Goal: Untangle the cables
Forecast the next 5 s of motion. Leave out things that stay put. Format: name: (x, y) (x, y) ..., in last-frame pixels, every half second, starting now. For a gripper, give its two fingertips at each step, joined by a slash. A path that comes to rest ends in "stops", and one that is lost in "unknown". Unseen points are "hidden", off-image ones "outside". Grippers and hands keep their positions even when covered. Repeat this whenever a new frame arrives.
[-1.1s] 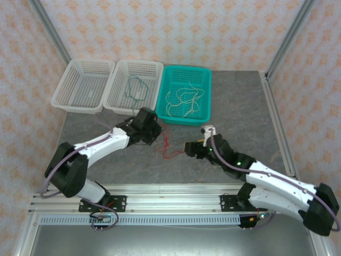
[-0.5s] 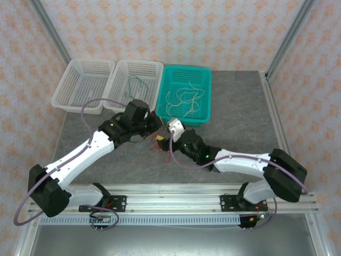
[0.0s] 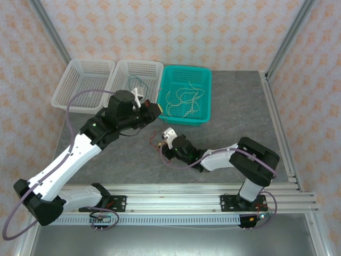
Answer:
thin red cable: (155, 123) (144, 100) (114, 59) (84, 59) (85, 90) (87, 98) stops
robot's left gripper: (161, 110)/(161, 110) (138, 78)/(138, 78) (105, 32)/(105, 32) (72, 27)/(72, 27) (76, 67)/(76, 67) (72, 81)/(82, 68) (108, 93)/(121, 85) (135, 149)/(149, 147) (146, 154)/(155, 154) (151, 154)/(151, 154) (154, 153)/(154, 153)
robot's right gripper: (160, 144)/(165, 140) (167, 147)/(177, 141) (178, 146)/(189, 139) (186, 144)/(199, 137) (186, 145)/(199, 138) (183, 143)/(197, 137) (181, 143)/(195, 138) (171, 147)/(184, 143) (167, 148)/(180, 146) (163, 148)/(176, 144) (160, 149)/(166, 143)

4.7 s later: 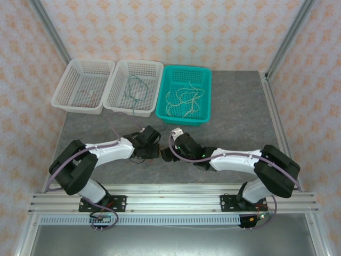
red cable: (162, 153) (163, 152) (170, 148) (183, 139) (181, 127) (150, 92) (103, 71) (91, 81) (93, 86) stops
robot's left gripper: (154, 153)/(154, 153) (156, 154)/(156, 154) (154, 152)/(154, 152) (148, 147)/(149, 147) (147, 140)/(147, 140) (116, 89)/(117, 89) (72, 87)/(72, 87) (71, 99)/(78, 90) (75, 89)/(83, 78) (104, 128)/(123, 121) (89, 134)/(110, 128)
robot's right gripper: (163, 150)/(175, 144) (166, 151)/(167, 150) (184, 139)/(185, 139) (222, 134)/(222, 134) (223, 128)/(223, 128) (221, 111)/(225, 119) (222, 114)/(226, 122) (218, 113)/(224, 122) (219, 110)/(231, 119) (230, 118)/(250, 124) (233, 124)/(251, 129)

